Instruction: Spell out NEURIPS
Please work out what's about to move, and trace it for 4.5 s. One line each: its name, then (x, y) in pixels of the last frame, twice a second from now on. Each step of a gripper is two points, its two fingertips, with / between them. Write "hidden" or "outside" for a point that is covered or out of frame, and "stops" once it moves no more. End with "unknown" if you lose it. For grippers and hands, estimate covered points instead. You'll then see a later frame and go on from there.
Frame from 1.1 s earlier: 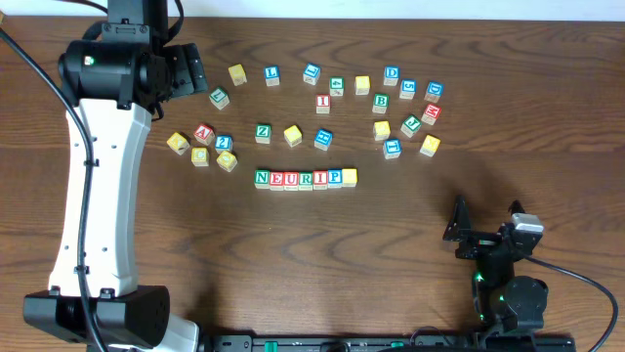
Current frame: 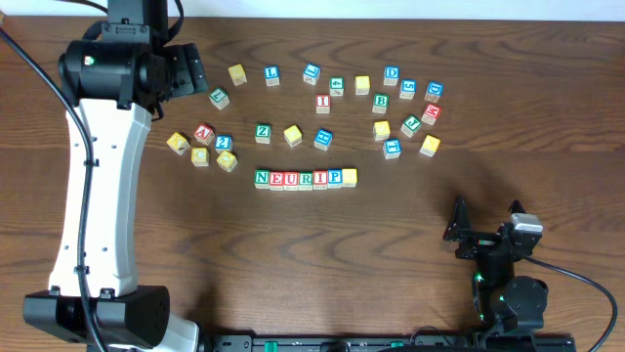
robot's left gripper: (124, 81)/(184, 73) (110, 84)/(174, 74) (109, 120)/(170, 104) (127, 176)/(182, 162) (136, 206)/(189, 194) stops

